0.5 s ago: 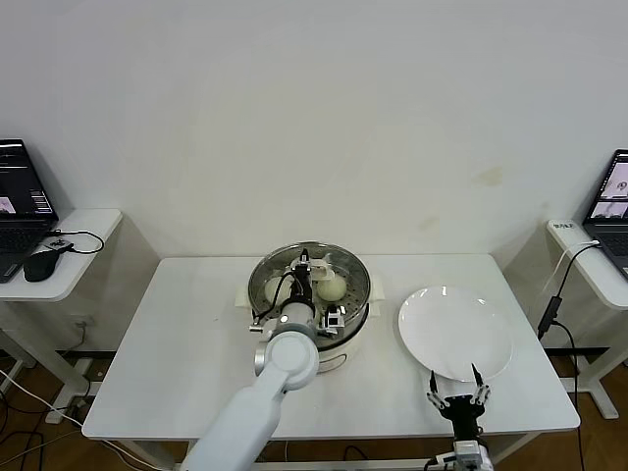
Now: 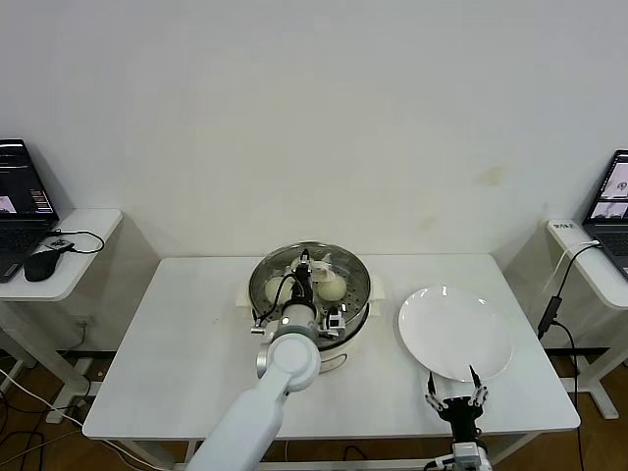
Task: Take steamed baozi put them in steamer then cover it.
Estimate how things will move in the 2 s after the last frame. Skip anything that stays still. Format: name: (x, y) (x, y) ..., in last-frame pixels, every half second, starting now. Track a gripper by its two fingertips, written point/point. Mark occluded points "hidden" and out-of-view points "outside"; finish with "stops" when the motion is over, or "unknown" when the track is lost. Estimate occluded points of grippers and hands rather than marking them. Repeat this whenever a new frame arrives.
robot's left gripper: (308, 249)/(308, 252) (301, 243)/(304, 263) (266, 269)/(285, 299) (189, 327)/(232, 342) (156, 365)/(201, 366)
robot's right gripper: (472, 367)/(433, 372) (471, 369)/(433, 374) (472, 370)/(433, 375) (472, 377)/(433, 383) (466, 378)/(425, 385)

